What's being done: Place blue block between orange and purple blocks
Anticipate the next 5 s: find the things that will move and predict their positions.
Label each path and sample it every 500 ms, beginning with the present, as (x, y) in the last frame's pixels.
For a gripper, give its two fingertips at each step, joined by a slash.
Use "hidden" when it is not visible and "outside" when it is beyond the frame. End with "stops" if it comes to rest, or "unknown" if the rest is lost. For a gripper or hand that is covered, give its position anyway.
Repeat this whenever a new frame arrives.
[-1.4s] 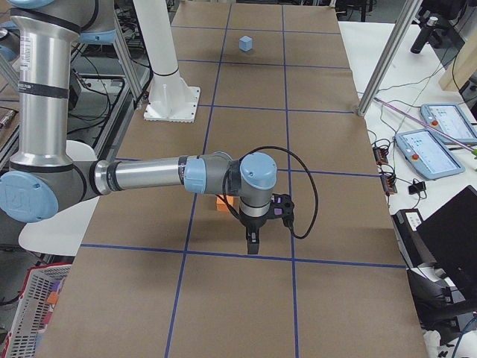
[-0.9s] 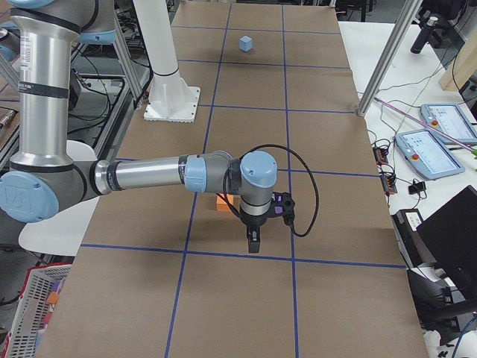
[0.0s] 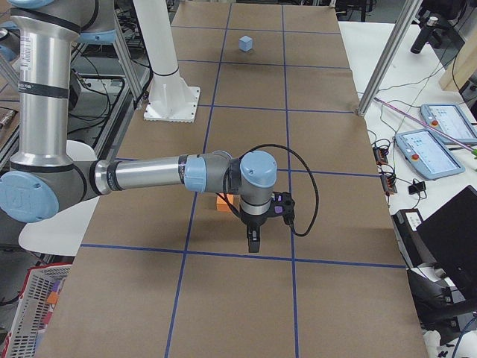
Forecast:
light blue block: (246, 44) (246, 44) (246, 44) (246, 44) (246, 45) (247, 47) (252, 62) (258, 81) (262, 97) (262, 104) (262, 105)
robot's left gripper: outside/(275, 1) (273, 21)/(265, 26) (254, 38)/(246, 42) (247, 40)/(238, 45) (245, 43)/(236, 48) (246, 48)/(240, 52) (253, 56)/(248, 60) (259, 76)/(257, 80) (259, 99)/(258, 105) (259, 103)/(257, 111) (262, 94)/(261, 104)

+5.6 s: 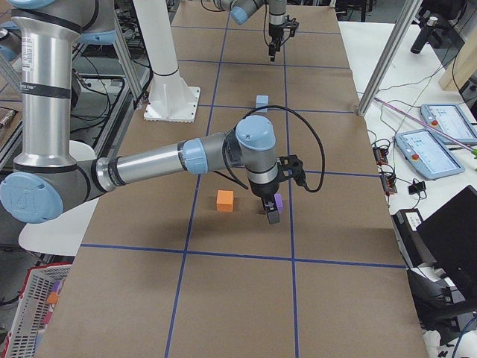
robot's left gripper: (276, 56)/(271, 65) (292, 19)/(286, 28) (287, 5)/(282, 13) outside outside stops
robot's right gripper: (264, 198)/(272, 222) (268, 180)/(279, 203) (280, 142)/(291, 162) (275, 108)/(282, 124) (268, 95)/(271, 108) (265, 94)/(266, 105) (265, 97)/(265, 108) (265, 95)/(266, 106) (264, 97)/(265, 108) (262, 102)/(263, 111) (265, 100)/(266, 107)

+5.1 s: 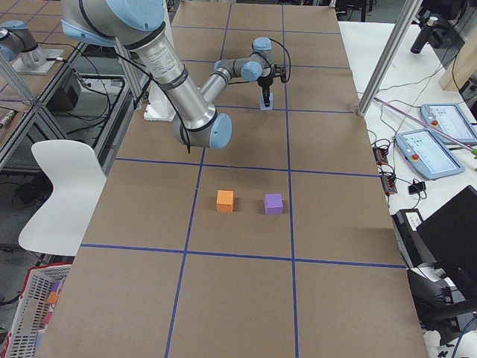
light blue block: (266, 101) (271, 133) (276, 165) (272, 183) (260, 189) (252, 195) (249, 198) (247, 201) stops
robot's right gripper: (267, 100)/(267, 107) (279, 116)/(281, 125) (284, 157)/(288, 167) (270, 182)/(273, 193) (261, 184)/(262, 195) (252, 190)/(253, 201) (248, 193)/(249, 203) (247, 197)/(248, 208) (246, 193)/(249, 210) (251, 182)/(253, 201) (255, 193)/(259, 214)

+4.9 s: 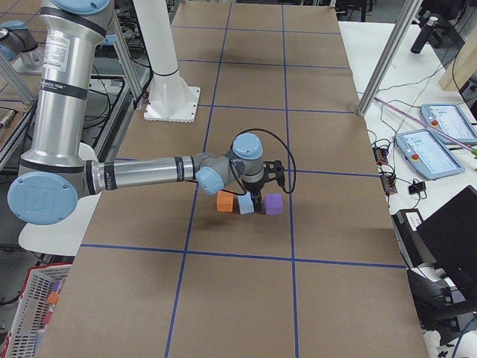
robot's right gripper: (255, 188)/(258, 208) (251, 213)/(256, 236) (249, 220)/(254, 244) (247, 223)/(252, 247) stops

